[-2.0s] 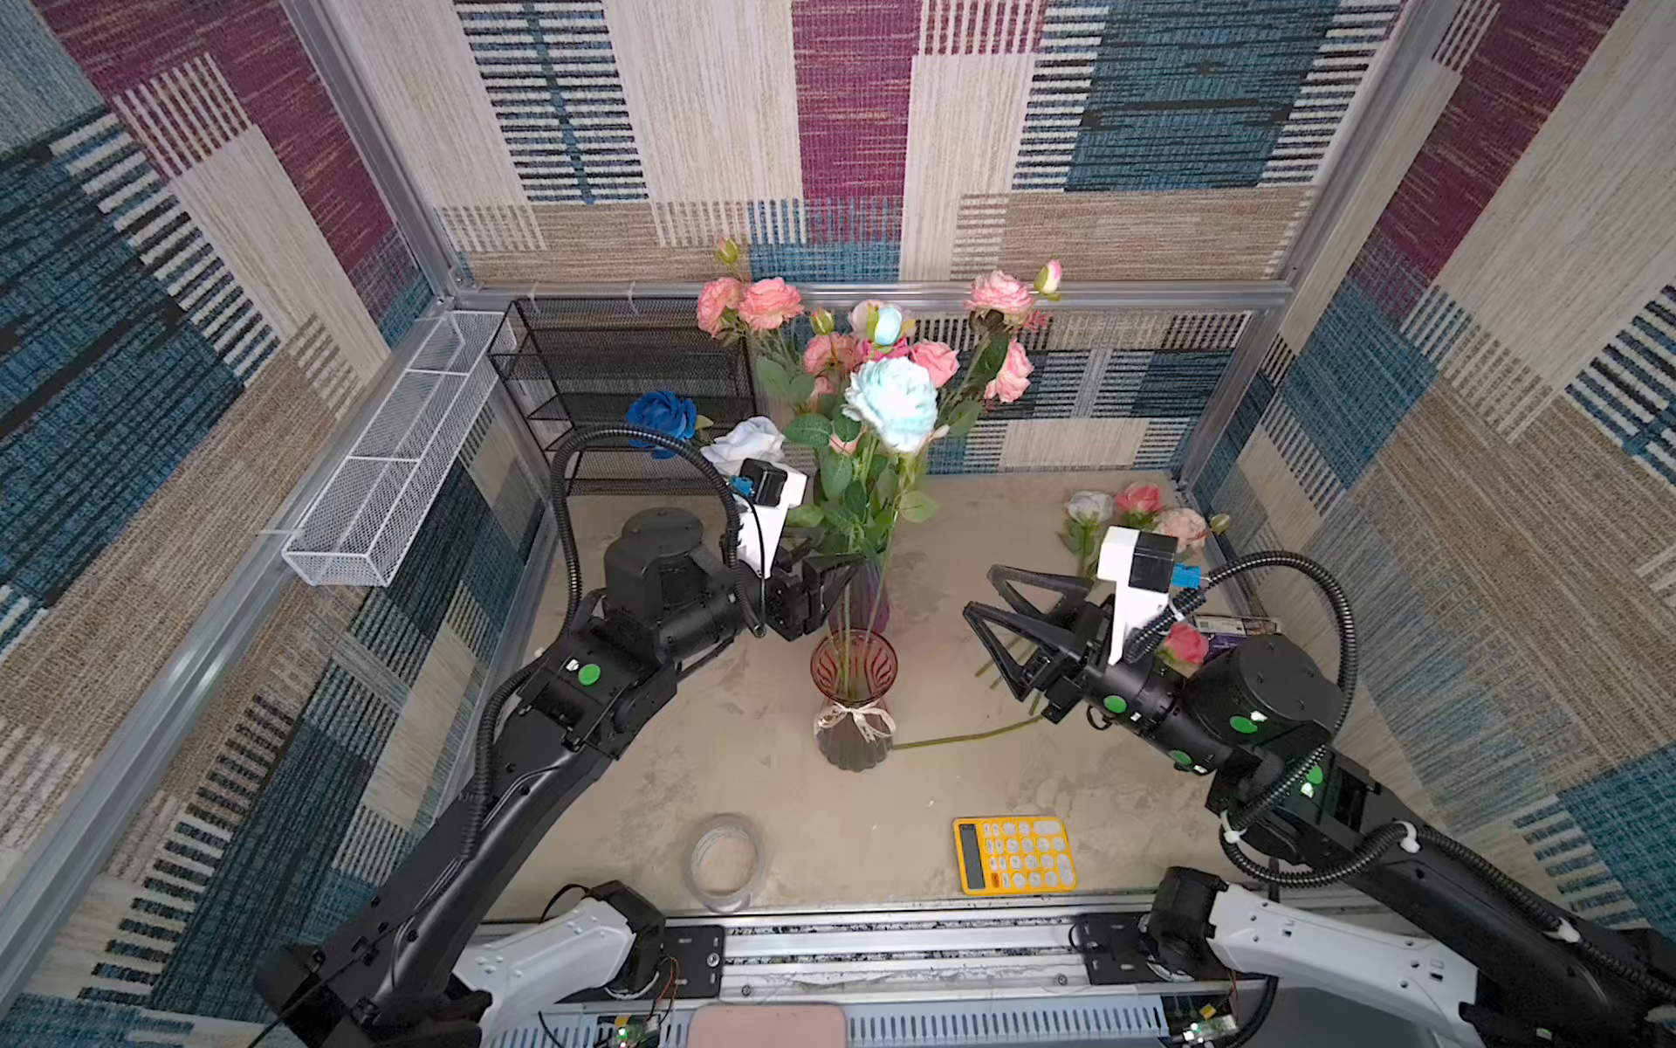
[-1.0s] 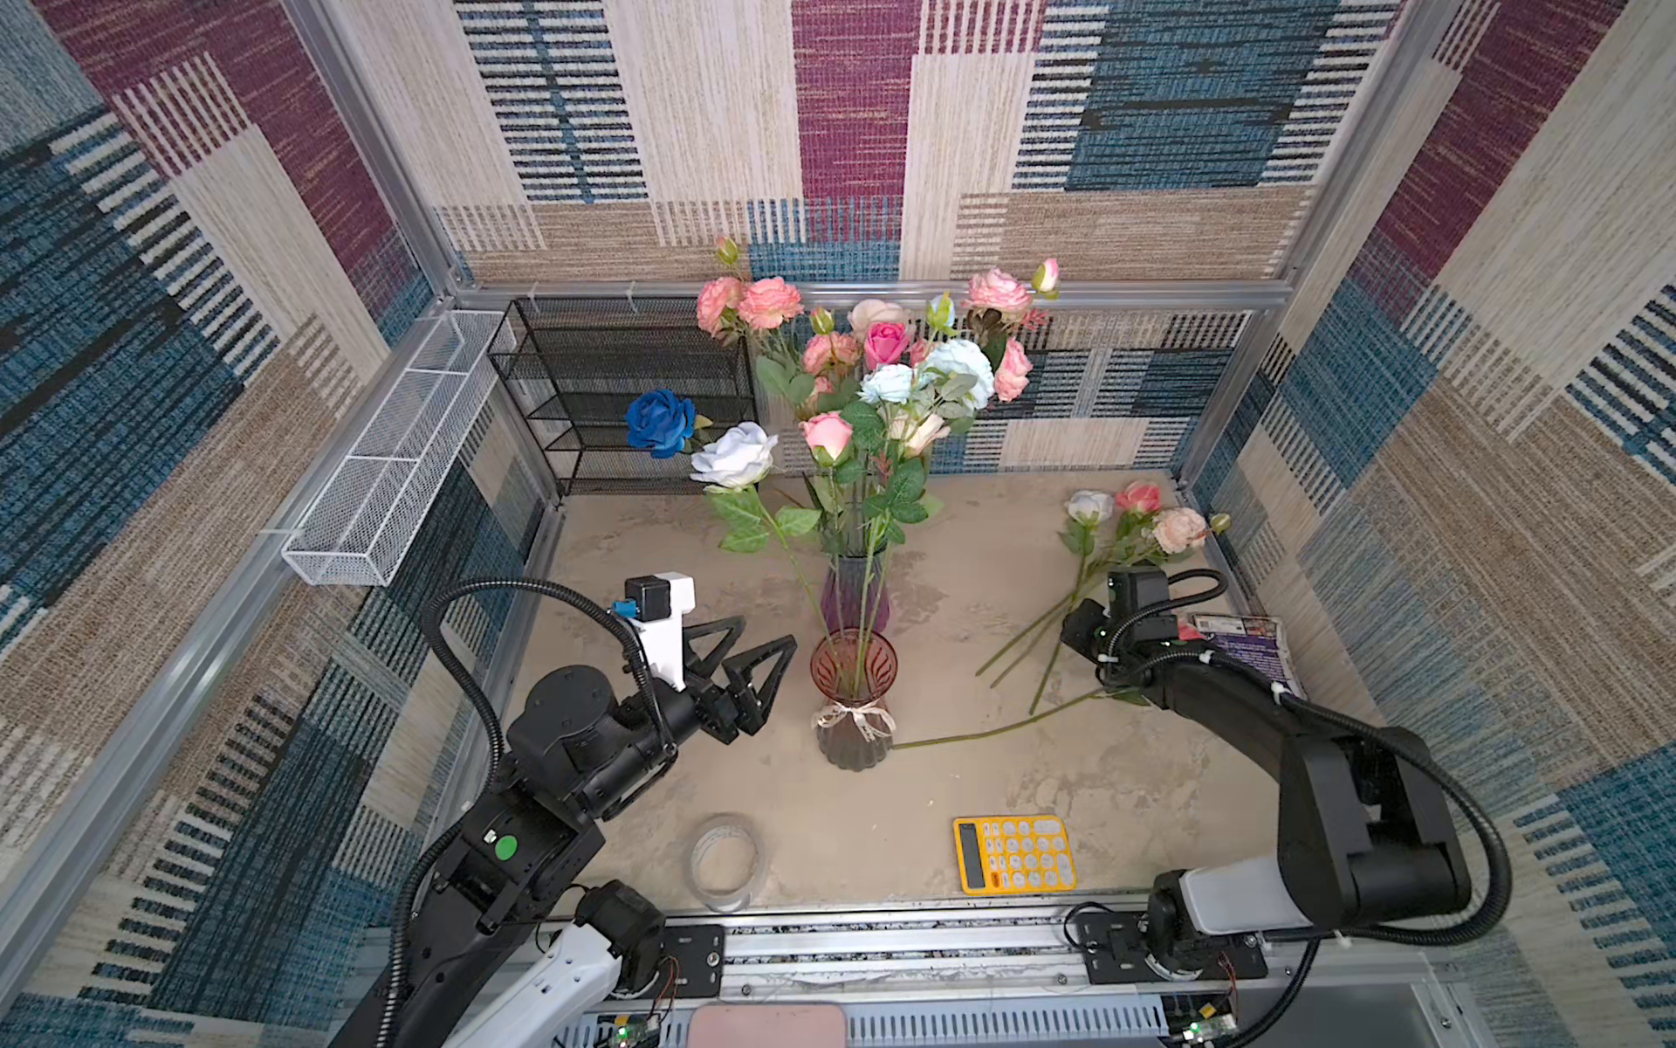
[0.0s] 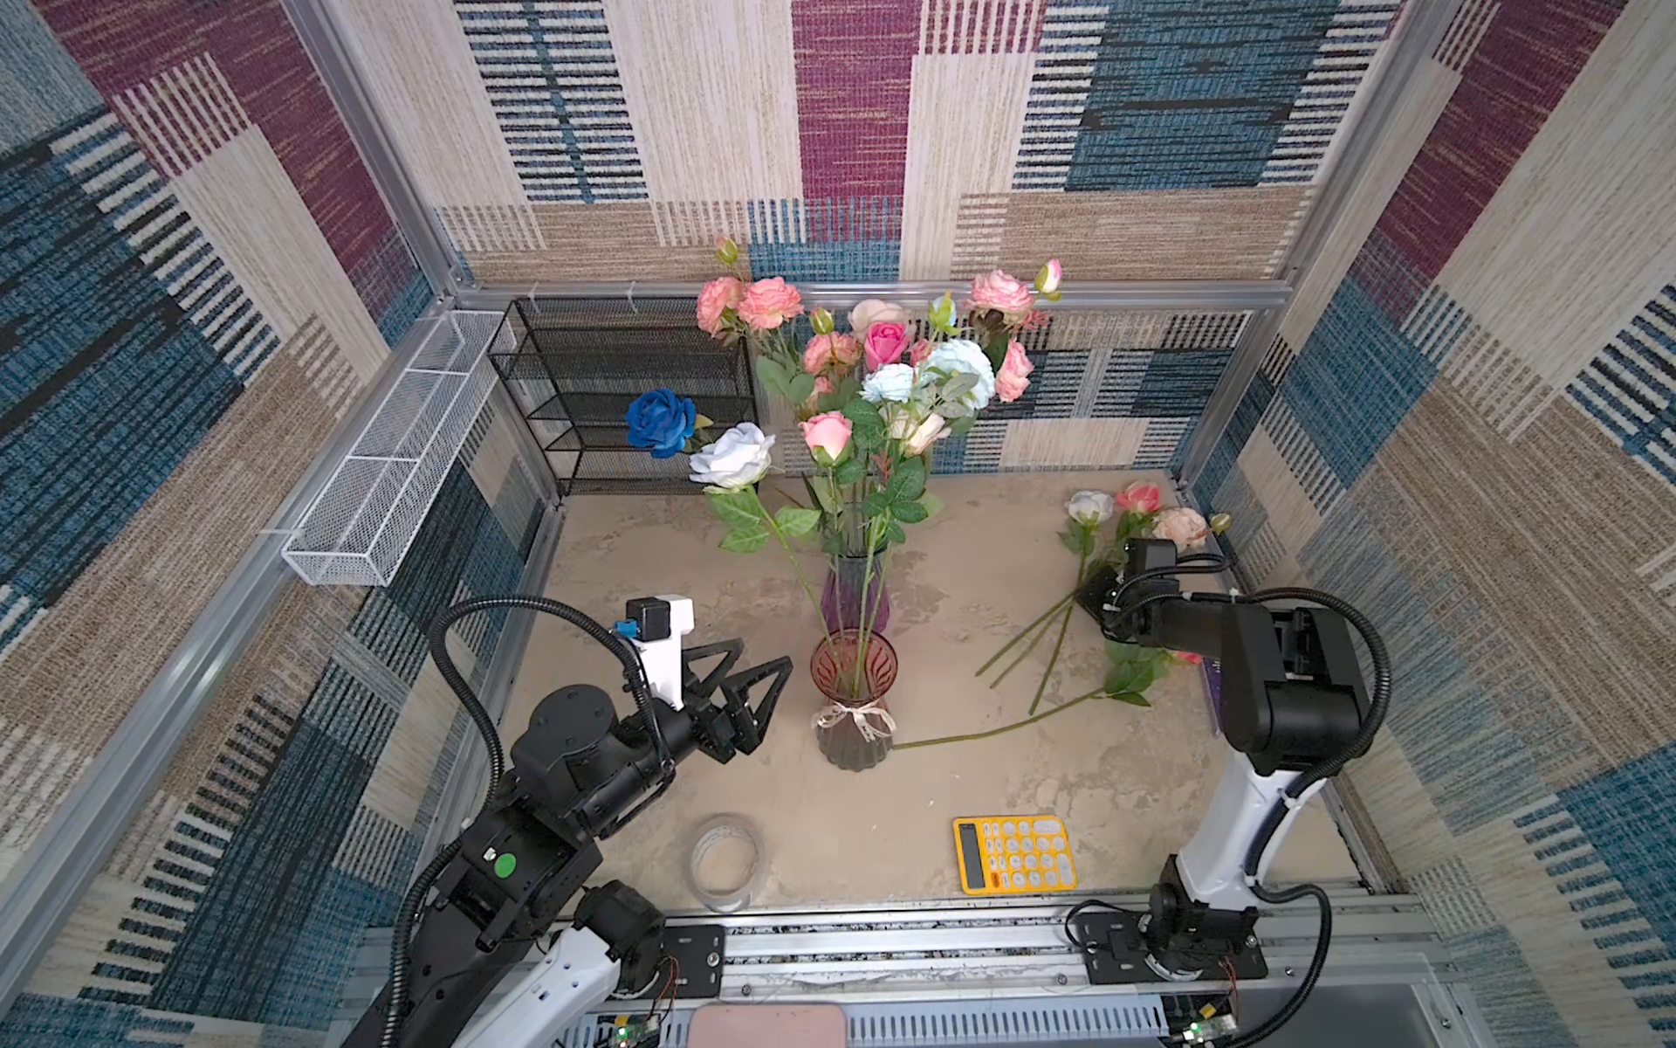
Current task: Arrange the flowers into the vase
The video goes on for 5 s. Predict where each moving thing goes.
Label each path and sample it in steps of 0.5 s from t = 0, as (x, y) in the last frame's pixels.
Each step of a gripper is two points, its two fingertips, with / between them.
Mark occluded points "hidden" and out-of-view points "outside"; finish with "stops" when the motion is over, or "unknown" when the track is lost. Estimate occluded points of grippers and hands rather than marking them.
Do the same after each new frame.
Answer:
cream peony spray: (1118, 574) (1116, 569) (1154, 524) (1164, 445) (1042, 417) (862, 439) (795, 427) (813, 416) (823, 443) (828, 480) (833, 516)
robot's left gripper: (743, 645)/(789, 662) (744, 643)/(790, 660) (749, 631)/(794, 652) (771, 617)/(809, 652) (827, 579)/(851, 627) (860, 545)/(874, 584) (858, 559)/(859, 562) (842, 493)/(844, 496) (844, 547)/(869, 565) (782, 548)/(827, 578) (743, 619)/(789, 643)
robot's right gripper: (1083, 590)/(1092, 599) (1092, 579)/(1094, 581) (1113, 552)/(1115, 554) (1113, 536)/(1114, 536) (1010, 559)/(1010, 557) (872, 624)/(872, 621) (860, 634)/(866, 608) (930, 615)/(943, 583) (943, 616)/(961, 584) (941, 627)/(971, 613) (1030, 621)/(1055, 633)

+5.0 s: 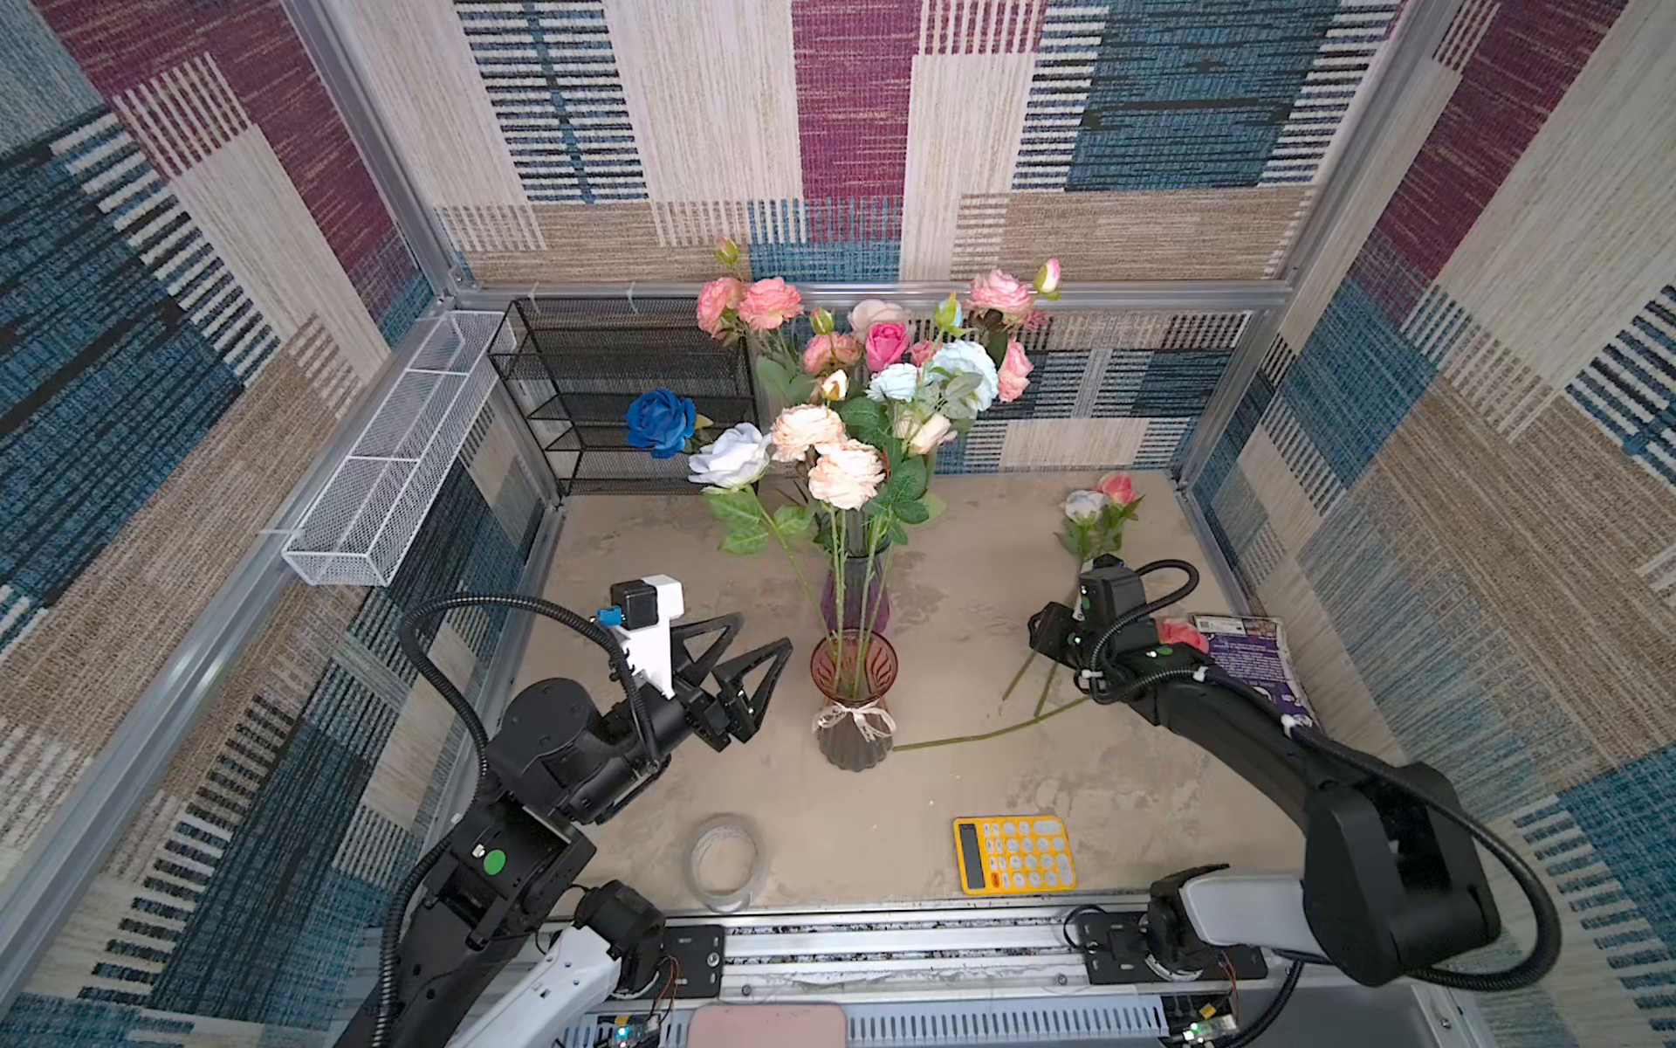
coral pink rose: (1082, 574) (1082, 574) (1066, 571) (1107, 497) (1153, 369) (874, 403) (741, 451) (717, 396) (814, 422) (841, 506) (843, 540)
robot's left gripper: (743, 619)/(789, 643) (737, 640)/(782, 661) (732, 639)/(778, 658) (737, 626)/(783, 649) (749, 599)/(790, 636) (805, 552)/(837, 600) (832, 565)/(838, 576) (823, 540)/(825, 542) (848, 522)/(850, 524) (847, 588)/(856, 593) (800, 580)/(837, 598)
robot's right gripper: (1030, 621)/(1055, 633) (1042, 623)/(1062, 635) (1056, 622)/(1057, 623) (1086, 573)/(1088, 574) (1108, 533)/(1110, 533) (922, 594)/(923, 592) (847, 646)/(847, 643) (882, 653)/(895, 618) (940, 638)/(958, 606) (943, 641)/(963, 609) (938, 651)/(963, 622)

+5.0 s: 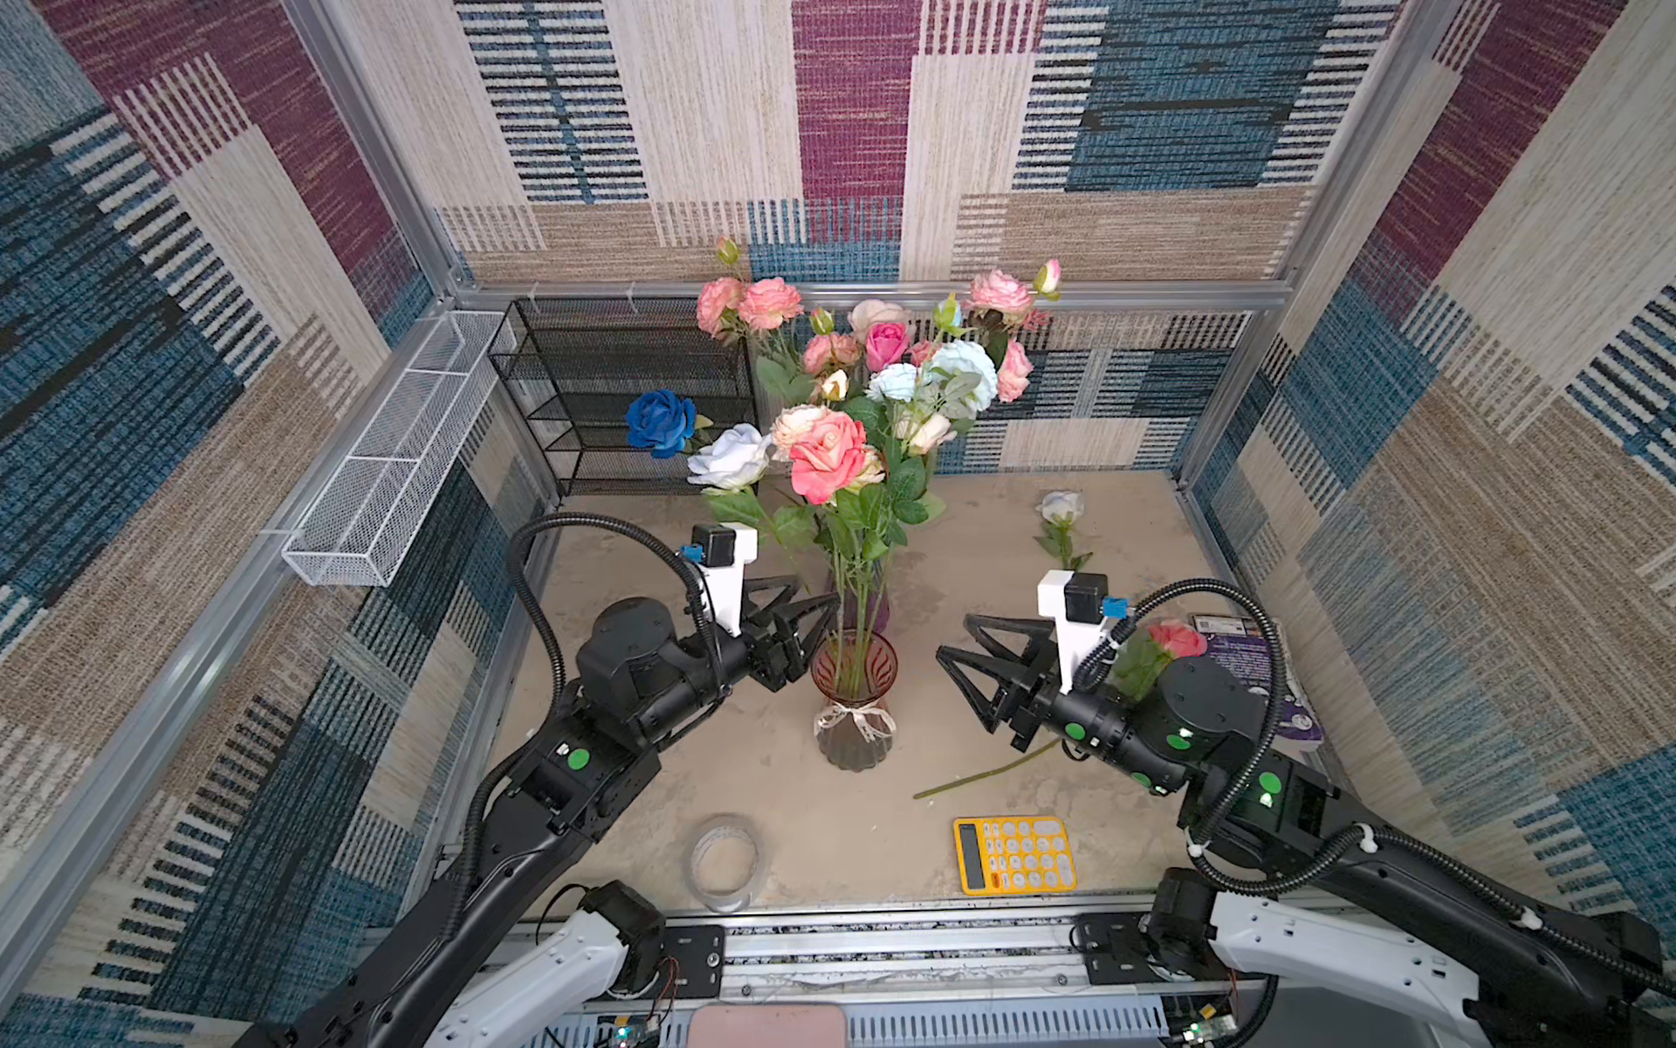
pale blue-white rose: (1061, 592) (1061, 592) (1061, 592) (1067, 584) (1078, 569) (1089, 543) (1113, 495) (1006, 502) (876, 528) (840, 534) (799, 469)
robot's left gripper: (800, 580)/(837, 598) (771, 618)/(807, 635) (755, 640)/(792, 656) (749, 647)/(786, 663) (748, 645)/(785, 660) (755, 630)/(791, 648) (793, 596)/(823, 628) (845, 576)/(860, 615) (870, 566)/(881, 605) (869, 588)/(870, 591) (839, 543)/(840, 546)
robot's right gripper: (938, 651)/(963, 622) (1000, 631)/(1034, 637) (1051, 617)/(1079, 631) (1061, 599)/(1077, 606) (1073, 595)/(1075, 596) (1085, 562)/(1087, 564) (1096, 546)/(1098, 546) (1017, 577)/(1017, 575) (888, 626)/(889, 623) (863, 629)/(864, 624) (942, 629)/(953, 593)

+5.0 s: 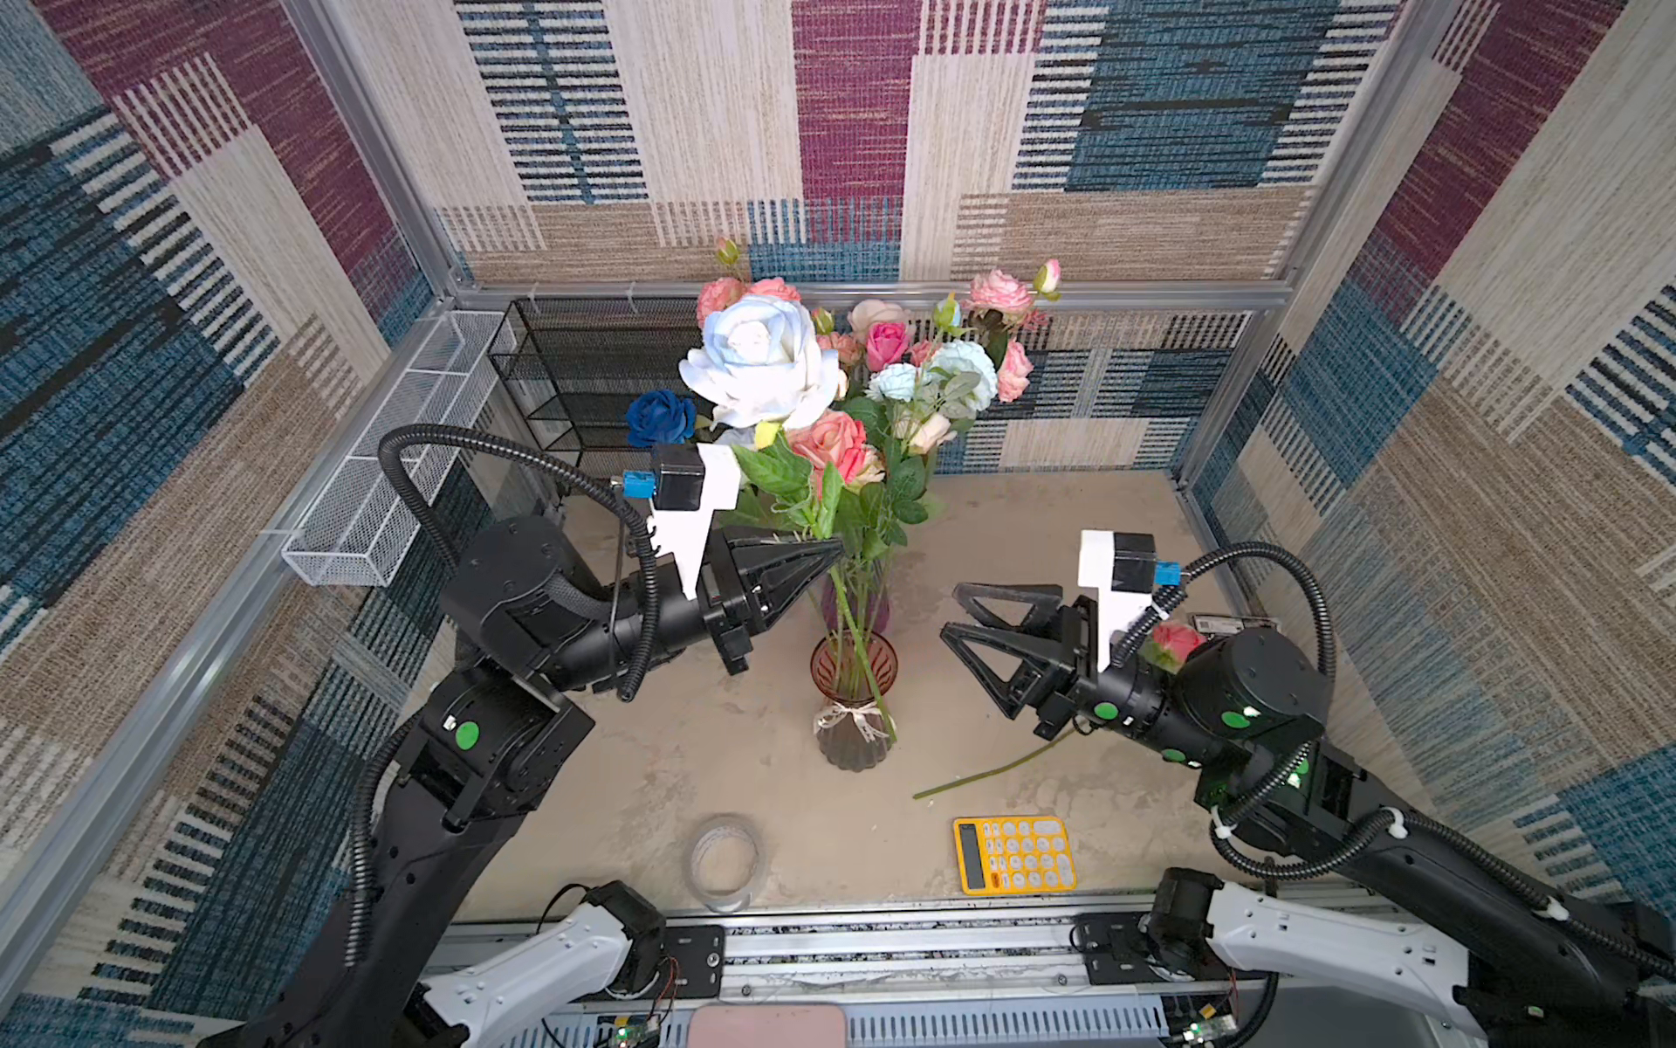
pale blue-white rose: (799, 469) (845, 493) (856, 577) (840, 595) stops
coral pink rose: (1092, 710) (1092, 710) (1092, 710) (1092, 710) (1092, 710) (1091, 709) (1088, 704) (1087, 627) (1103, 504) (1062, 427) (975, 430)
robot's left gripper: (839, 543)/(840, 546) (840, 520)/(843, 523) (821, 562)/(845, 578) (743, 562)/(794, 590) (719, 608)/(775, 627) (727, 628)/(778, 643) (721, 632)/(770, 647) (723, 629)/(772, 643) (711, 633)/(763, 645) (697, 634)/(751, 644) (694, 631)/(748, 640)
robot's right gripper: (942, 629)/(953, 593) (968, 627)/(981, 594) (974, 630)/(989, 597) (964, 630)/(990, 609) (1048, 633)/(1081, 653) (1093, 694)/(1122, 718) (1092, 705)/(1104, 714) (1084, 631)/(1086, 633) (1077, 514)/(1079, 514) (1050, 450)/(1052, 449) (941, 467)/(944, 465)

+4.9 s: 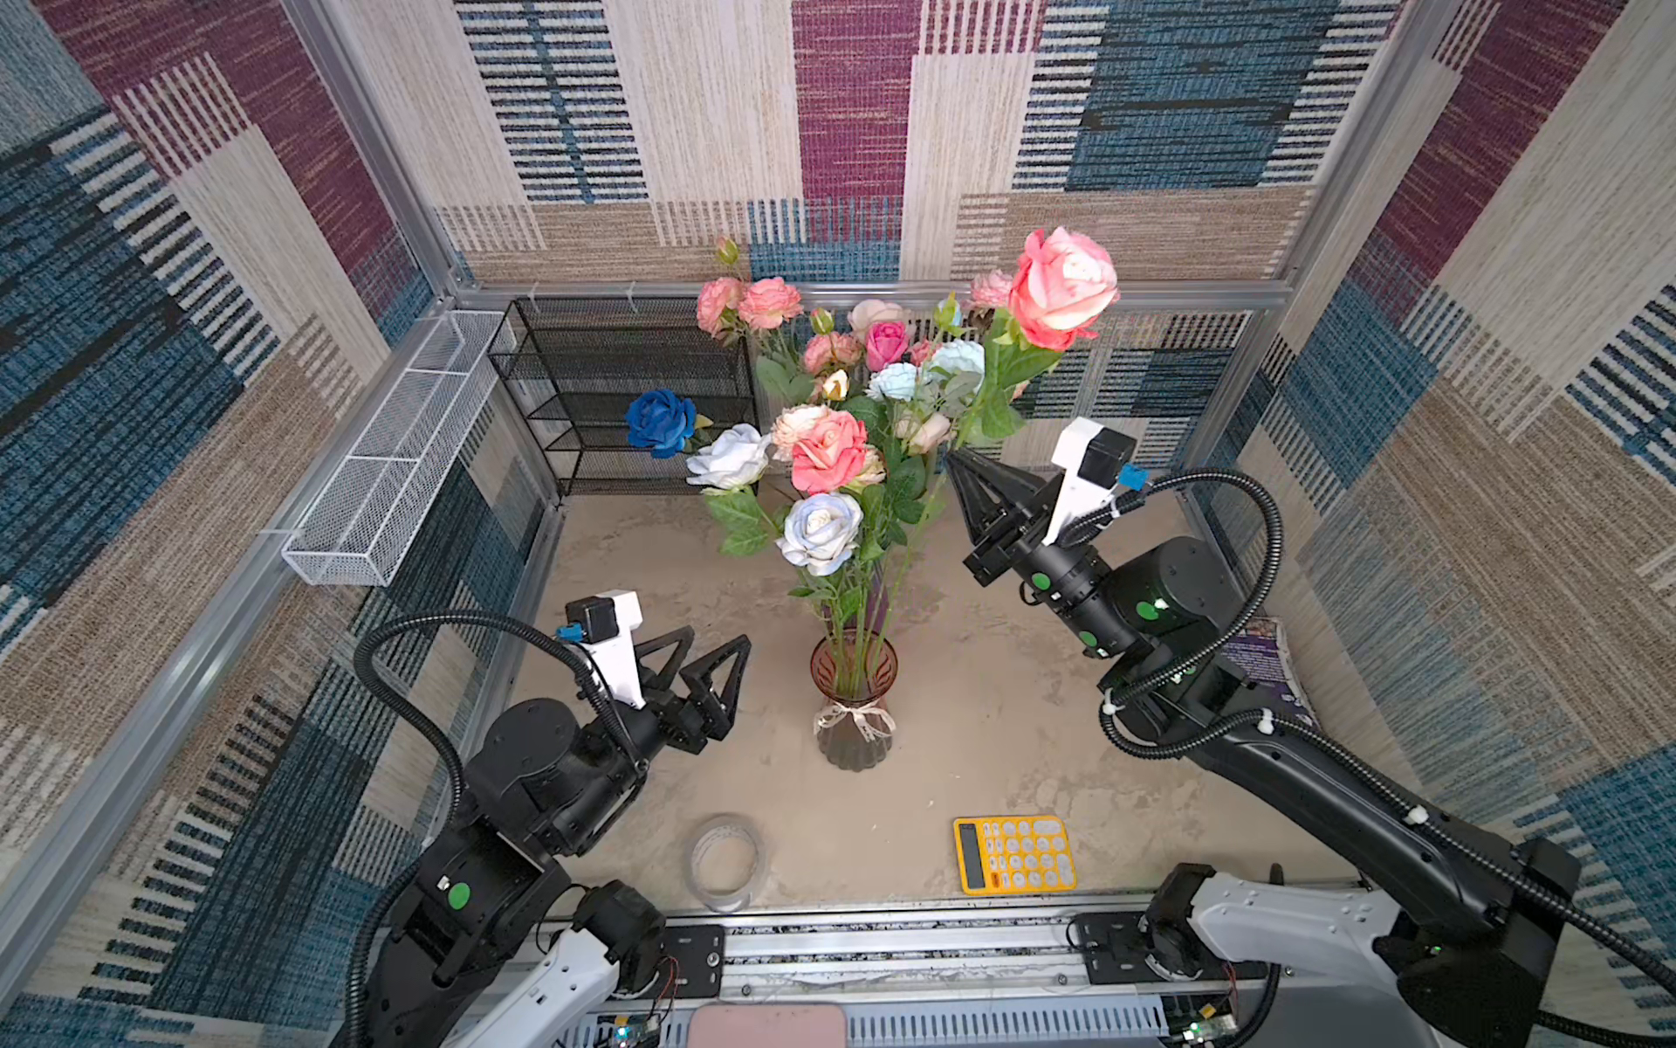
coral pink rose: (979, 419) (946, 499) (915, 572) (926, 548) stops
robot's left gripper: (694, 631)/(748, 640) (700, 634)/(754, 643) (703, 639)/(757, 647) (689, 648)/(746, 652) (636, 650)/(712, 630) (591, 649)/(659, 632) (626, 638)/(691, 632) stops
robot's right gripper: (949, 454)/(951, 453) (909, 557)/(910, 556) (886, 630)/(904, 613) (940, 689)/(971, 658) (971, 663)/(1022, 661) (1005, 636)/(1063, 646) (1071, 583)/(1136, 612) (1107, 597)/(1180, 610) (1076, 615)/(1141, 614) stops

